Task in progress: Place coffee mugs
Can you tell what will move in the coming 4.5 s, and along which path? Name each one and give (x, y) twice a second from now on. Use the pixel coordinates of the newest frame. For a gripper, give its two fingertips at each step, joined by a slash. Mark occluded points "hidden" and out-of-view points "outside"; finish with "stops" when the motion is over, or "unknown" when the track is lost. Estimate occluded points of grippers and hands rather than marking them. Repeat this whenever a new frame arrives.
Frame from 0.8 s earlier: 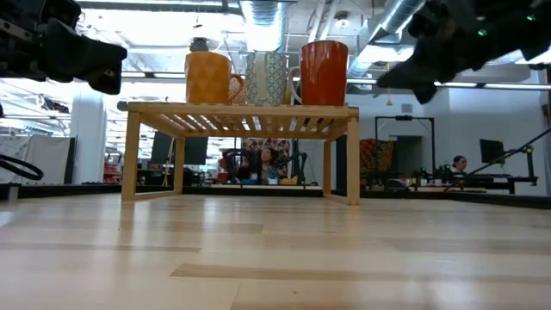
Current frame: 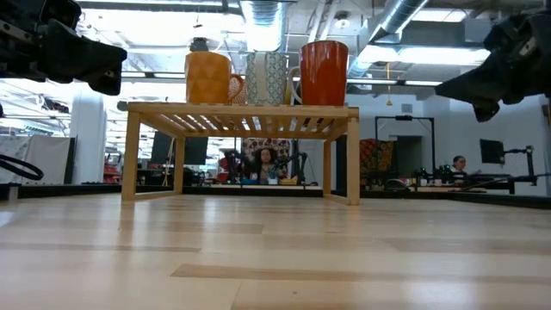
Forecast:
robot's left gripper: (123, 56)/(123, 56) (123, 68)/(123, 68) (133, 78)/(133, 78) stops
robot's right gripper: (434, 91)/(434, 91) (436, 77)/(436, 77) (434, 97)/(432, 98) stops

